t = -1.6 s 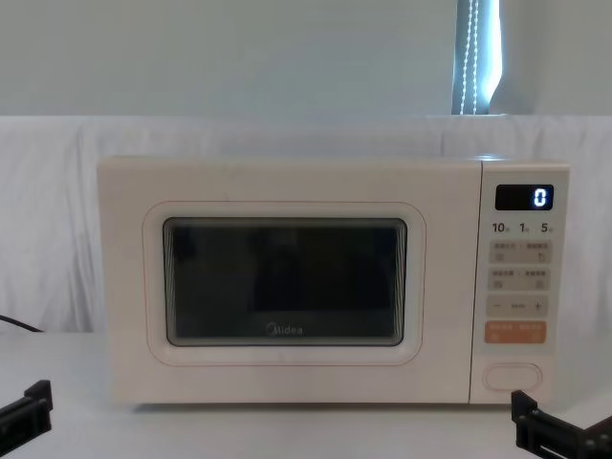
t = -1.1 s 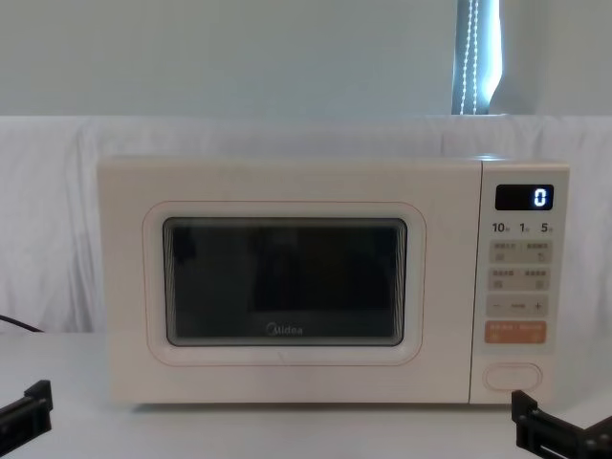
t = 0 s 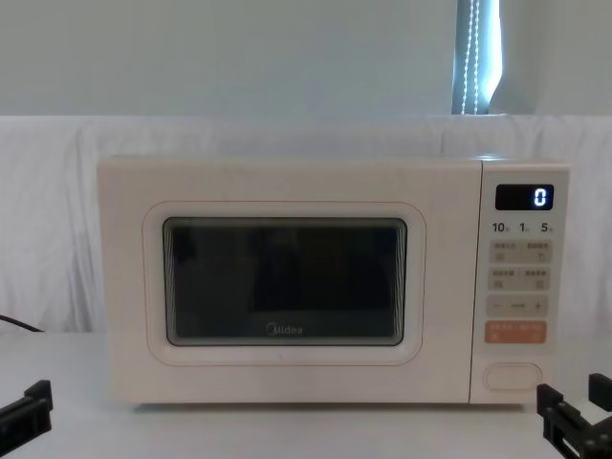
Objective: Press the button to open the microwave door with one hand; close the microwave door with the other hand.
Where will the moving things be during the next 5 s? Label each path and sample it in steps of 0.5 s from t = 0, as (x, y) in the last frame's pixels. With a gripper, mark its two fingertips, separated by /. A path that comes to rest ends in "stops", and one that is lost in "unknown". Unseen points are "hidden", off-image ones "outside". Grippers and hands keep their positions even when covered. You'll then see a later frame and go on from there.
right gripper: (543, 398)/(594, 387) (545, 395)/(579, 388) (547, 392)/(565, 388) (540, 390)/(549, 388) (520, 390)/(528, 389) (507, 389)/(515, 388) (513, 385)/(521, 384) (514, 379)/(522, 378) (519, 377)/(528, 376) (517, 376)/(526, 375) (514, 375)/(523, 374)

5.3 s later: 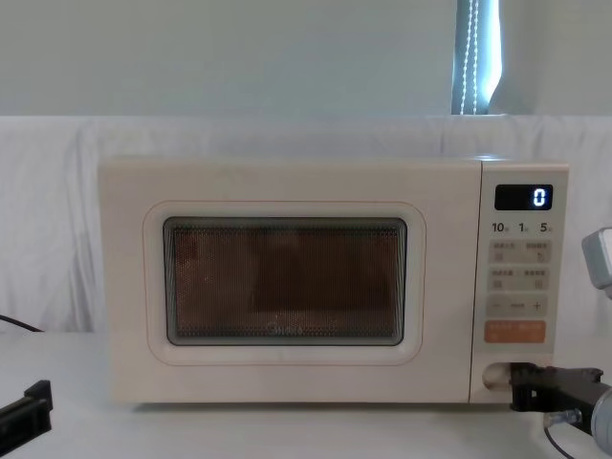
microwave door: (289, 281) (276, 315) (191, 319) (161, 319) stops
left gripper: (45, 394)/(0, 386) (45, 394)/(0, 386) (45, 394)/(0, 386) (45, 394)/(0, 386) (45, 394)/(0, 386) (42, 394)/(0, 386) (39, 393)/(0, 386) (35, 393)/(0, 386) (15, 395)/(0, 391) (0, 397)/(0, 395) outside
right gripper: (513, 375)/(521, 374) (510, 374)/(518, 373) (518, 371)/(526, 370) (520, 370)/(529, 369) (519, 362)/(527, 361) (519, 358)/(528, 356) (520, 354)/(529, 353) stops

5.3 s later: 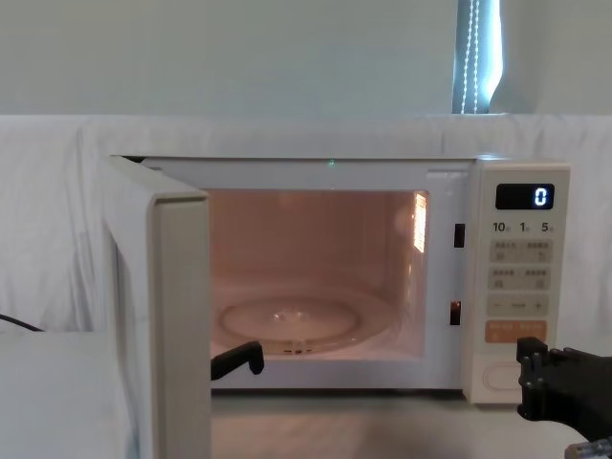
microwave door: (158, 319) (158, 319) (183, 319) (239, 317) (281, 311) (295, 303) (296, 296) (295, 289) (294, 284) stops
left gripper: outside (46, 242)/(36, 240) (122, 216)/(113, 214) (183, 206)/(174, 205) (230, 194)/(220, 193) (260, 198)/(251, 197) (274, 198)/(264, 197) (283, 194)/(273, 193) (291, 190)/(281, 189) (297, 188)/(288, 187) (301, 188)/(292, 187)

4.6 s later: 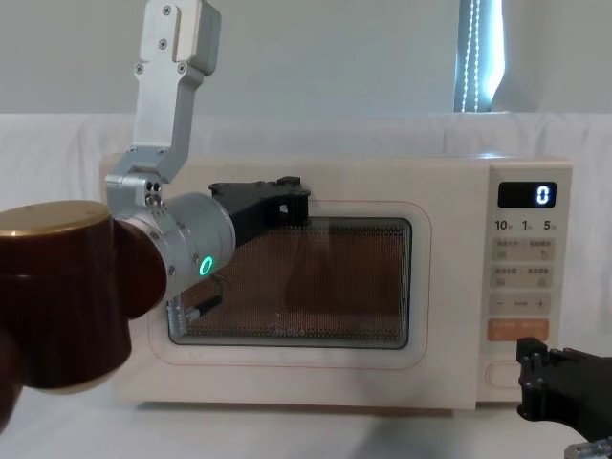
left gripper: (298, 188)/(289, 187) (302, 188)/(293, 187) (309, 188)/(299, 187) (311, 188)/(302, 187) (280, 206)/(271, 205) (164, 259)/(154, 258) (104, 313)/(94, 313) (107, 326)/(98, 325) (121, 328)/(112, 328) (130, 329)/(121, 328) (130, 329)/(121, 328)

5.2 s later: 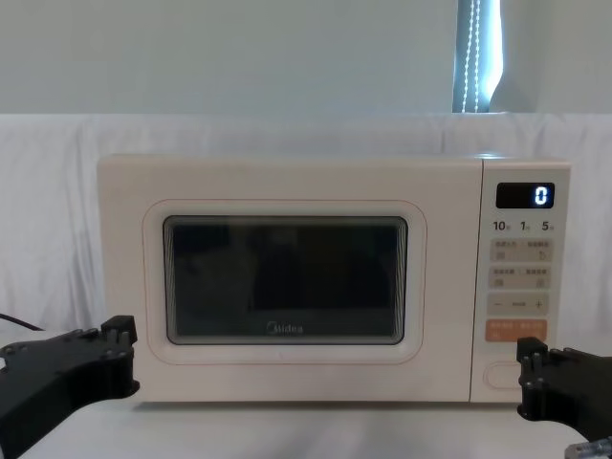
left gripper: (130, 329)/(121, 328) (130, 329)/(121, 328) (130, 329)/(121, 328) (130, 329)/(121, 328) (130, 329)/(121, 328) (130, 329)/(121, 328) (141, 328)/(114, 327) (151, 326)/(108, 325) (167, 327)/(93, 325) (177, 328)/(83, 325) (177, 328)/(83, 325)
right gripper: (521, 350)/(530, 349) (521, 350)/(530, 349) (517, 350)/(532, 347) (510, 350)/(537, 345) (491, 352)/(551, 341) (479, 355)/(564, 339) stops

